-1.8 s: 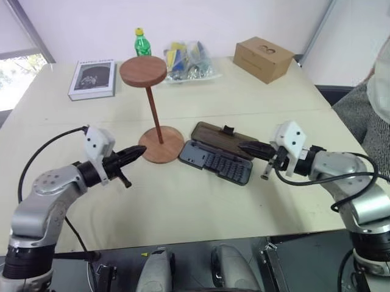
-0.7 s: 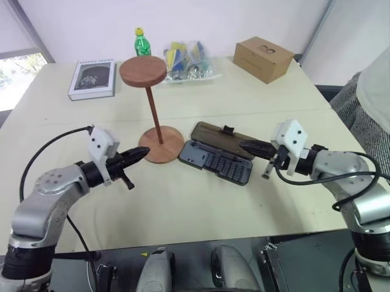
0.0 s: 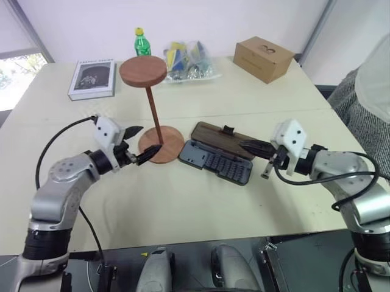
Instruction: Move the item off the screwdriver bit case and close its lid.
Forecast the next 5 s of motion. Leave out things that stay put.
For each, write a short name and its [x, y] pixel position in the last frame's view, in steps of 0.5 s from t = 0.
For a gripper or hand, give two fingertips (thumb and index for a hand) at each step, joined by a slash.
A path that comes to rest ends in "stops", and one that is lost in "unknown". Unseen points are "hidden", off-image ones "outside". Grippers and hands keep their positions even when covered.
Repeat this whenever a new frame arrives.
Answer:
wooden stand with round top and base: [152, 109] [152, 109] [145, 108] [98, 104] [54, 110] [36, 117] [42, 116] [48, 116] stops
left gripper: [144, 127]/[162, 145] [151, 106]/[171, 120] [151, 111]/[162, 118] [110, 111]/[115, 113] [65, 115]/[70, 115] [47, 123]/[55, 122] [62, 135]/[79, 136] [76, 148]/[102, 150] [126, 133]/[146, 144] [159, 132]/[172, 151] [166, 134]/[176, 150]
right gripper: [239, 142]/[239, 145] [238, 141]/[237, 144] [239, 142]/[238, 144] [237, 144]/[236, 146] [232, 145]/[231, 147] [229, 145]/[228, 147] [230, 146]/[229, 148] [232, 147]/[230, 149] [230, 141]/[229, 144] [234, 134]/[233, 137] [239, 133]/[239, 137]

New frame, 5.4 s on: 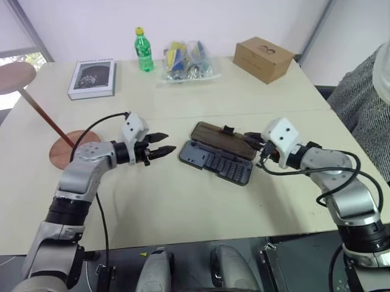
dark screwdriver bit case: [218, 153] [218, 153] [218, 153] [218, 151] [211, 153] [203, 165] [202, 166] [201, 166] [201, 166] [199, 164] [195, 165]
left gripper: [169, 135]/[177, 147] [171, 136]/[179, 148] [174, 138]/[182, 150] [176, 139]/[183, 151] [172, 137]/[180, 150] [169, 137]/[176, 149] [169, 142]/[176, 155] stops
right gripper: [244, 134]/[243, 138] [251, 130]/[244, 145] [254, 129]/[245, 145] [255, 130]/[247, 144] [243, 137]/[241, 140] [223, 137]/[222, 139] [217, 134]/[215, 137] [223, 135]/[222, 140] [223, 135]/[221, 144] [222, 136]/[221, 142] [218, 138]/[217, 141]

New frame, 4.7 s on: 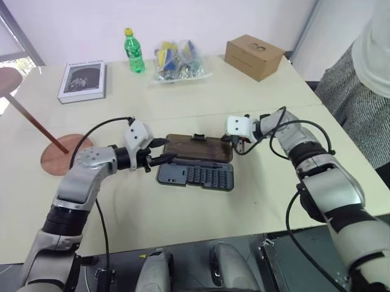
dark screwdriver bit case: [197, 162] [193, 167] [192, 169] [194, 169] [195, 169] [195, 169] [195, 169] [195, 169] [194, 167] [189, 161] [186, 158]
left gripper: [170, 141]/[177, 155] [170, 140]/[177, 154] [170, 139]/[177, 153] [171, 141]/[177, 155] [169, 157]/[171, 162] [172, 172]/[173, 175] [174, 176]/[176, 180] [176, 179]/[177, 182] [177, 178]/[178, 180] [174, 175]/[175, 177] [173, 171]/[174, 173]
right gripper: [222, 137]/[221, 140] [215, 139]/[214, 141] [211, 139]/[210, 141] [215, 122]/[214, 143] [225, 119]/[220, 145] [229, 112]/[218, 138] [223, 118]/[214, 141] [216, 127]/[210, 148] [212, 131]/[209, 142] [208, 129]/[206, 135] [201, 128]/[200, 130]
human hand: outside [382, 13]/[385, 18] [339, 49]/[344, 54] [342, 62]/[345, 68] outside outside outside outside outside outside outside

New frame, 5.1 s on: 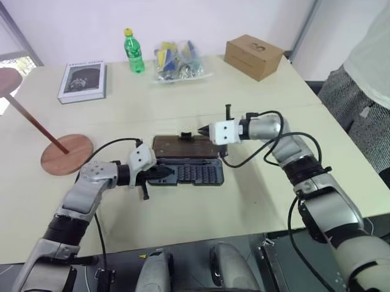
left gripper: [174, 170]/[174, 172] [172, 169]/[173, 171] [173, 169]/[174, 171] [174, 170]/[175, 172] [173, 170]/[174, 172] [173, 169]/[174, 172] [173, 169]/[174, 171] [173, 164]/[174, 167] [173, 163]/[174, 164] [174, 142]/[175, 145] [173, 96]/[174, 99]
right gripper: [198, 129]/[197, 131] [201, 126]/[200, 131] [205, 119]/[202, 134] [206, 133]/[204, 146] [208, 136]/[207, 139] [207, 136]/[206, 139] [204, 133]/[203, 136] [204, 123]/[203, 126] [204, 127]/[204, 129] stops
human hand: outside [316, 48]/[317, 58] [341, 37]/[340, 43] [335, 20]/[334, 25] [334, 24]/[336, 29] [344, 30]/[346, 35] [336, 27]/[336, 33] [321, 32]/[321, 38] [314, 56]/[314, 60] [316, 75]/[316, 80] [308, 81]/[313, 90]

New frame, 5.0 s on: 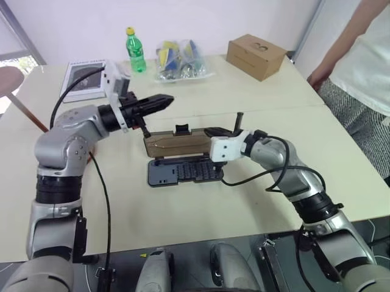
dark screwdriver bit case: [184, 157] [184, 157] [185, 159] [186, 159] [187, 159] [188, 161] [191, 169] stops
left gripper: [173, 96]/[174, 99] [147, 120]/[147, 122] [156, 141]/[157, 143] [158, 139]/[159, 141] [159, 136]/[161, 138] [160, 138]/[161, 141] [154, 157]/[154, 159] [162, 157]/[163, 159] [176, 152]/[176, 154] [189, 146]/[190, 148] [191, 148]/[192, 151]
right gripper: [205, 129]/[204, 131] [204, 128]/[203, 130] [204, 128]/[203, 131] [215, 122]/[213, 136] [227, 116]/[223, 142] [240, 112]/[234, 146] [237, 133]/[233, 168] [224, 150]/[221, 177] [206, 165]/[204, 180] [187, 180]/[186, 184] [189, 185]/[189, 187]
human hand: [308, 81]/[313, 90] [303, 75]/[311, 85] [303, 73]/[308, 80] [304, 72]/[309, 79] stops

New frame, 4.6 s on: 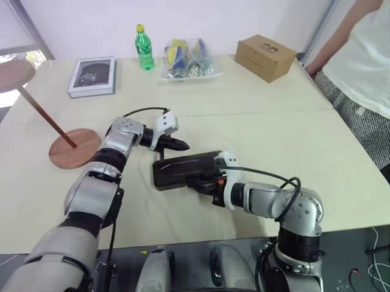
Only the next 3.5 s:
left gripper: [189, 146]/[190, 148] [192, 149]/[192, 151] [194, 152]/[194, 155] [192, 153]/[191, 155] [190, 153]/[190, 156] [189, 150]/[188, 152] [177, 135]/[177, 137] [155, 123]/[156, 125]
right gripper: [186, 181]/[186, 184] [190, 185]/[190, 188] [193, 187]/[192, 190] [191, 186]/[190, 188] [189, 185]/[188, 187] [191, 182]/[190, 185] [205, 171]/[205, 174] [239, 156]/[238, 159]

